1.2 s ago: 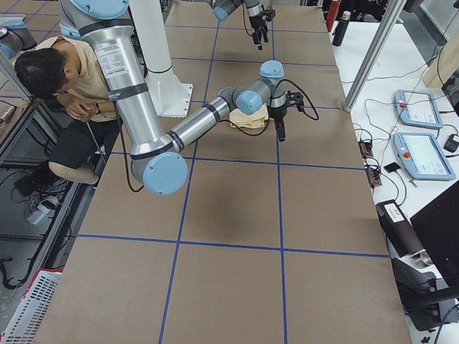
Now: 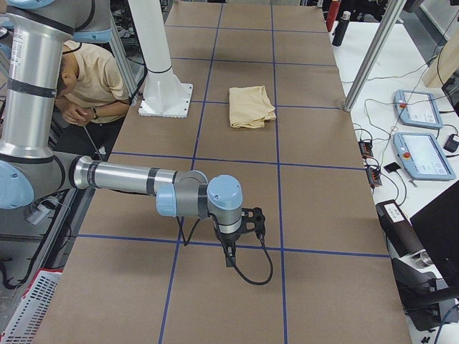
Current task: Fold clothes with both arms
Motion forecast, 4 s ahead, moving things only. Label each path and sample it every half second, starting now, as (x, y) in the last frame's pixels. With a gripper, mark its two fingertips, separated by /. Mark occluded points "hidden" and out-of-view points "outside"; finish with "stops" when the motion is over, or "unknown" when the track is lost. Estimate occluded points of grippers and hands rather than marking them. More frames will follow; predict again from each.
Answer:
robot's right gripper: (229, 236)/(231, 261) (236, 207)/(237, 232) (233, 199)/(233, 224) (233, 201)/(233, 225) (234, 201)/(234, 226) (235, 200)/(235, 225) (236, 199)/(237, 223) (235, 200)/(236, 225) (233, 201)/(233, 226)

